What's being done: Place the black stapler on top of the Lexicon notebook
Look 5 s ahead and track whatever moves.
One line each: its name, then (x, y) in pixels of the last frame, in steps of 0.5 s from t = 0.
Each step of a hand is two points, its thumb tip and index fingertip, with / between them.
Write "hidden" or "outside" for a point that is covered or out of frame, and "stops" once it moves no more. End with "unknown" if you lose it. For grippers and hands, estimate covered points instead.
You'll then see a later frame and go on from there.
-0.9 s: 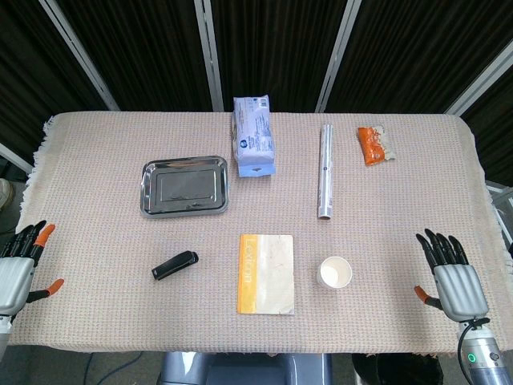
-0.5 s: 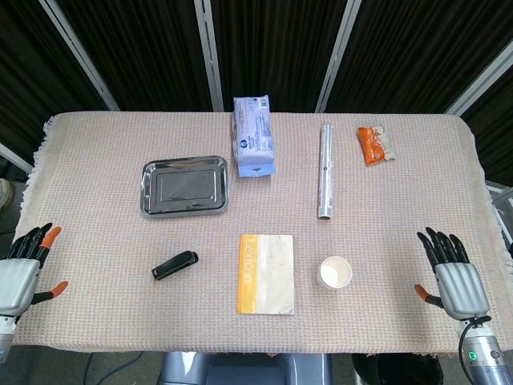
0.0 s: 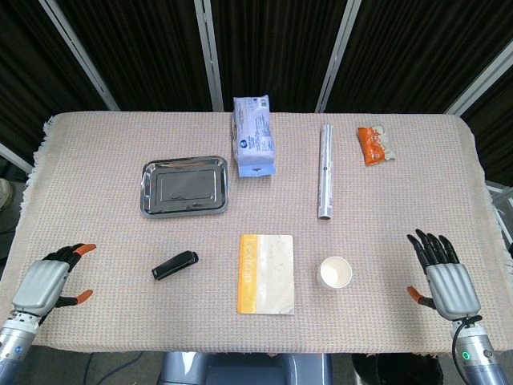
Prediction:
black stapler: (175, 265) (175, 265) (175, 265) (175, 265) (175, 265) (174, 268) (187, 257) (236, 250) (276, 265) (272, 272) (269, 274)
left robot hand: (91, 291)/(95, 246) (130, 290)/(135, 248) (144, 299)/(151, 259) (152, 287)/(155, 249) (168, 283)/(171, 253) (170, 283)/(171, 254) (184, 269)/(182, 243) (230, 261)/(230, 235) (270, 276)/(274, 250) (267, 282)/(271, 255) (263, 284)/(274, 253)
right robot hand: (408, 288)/(408, 236) (408, 291)/(408, 237) (411, 294)/(412, 240) (410, 297)/(410, 242) (408, 298)/(406, 244) (408, 300)/(405, 245) (408, 299)/(406, 244) (409, 297)/(407, 242) stops

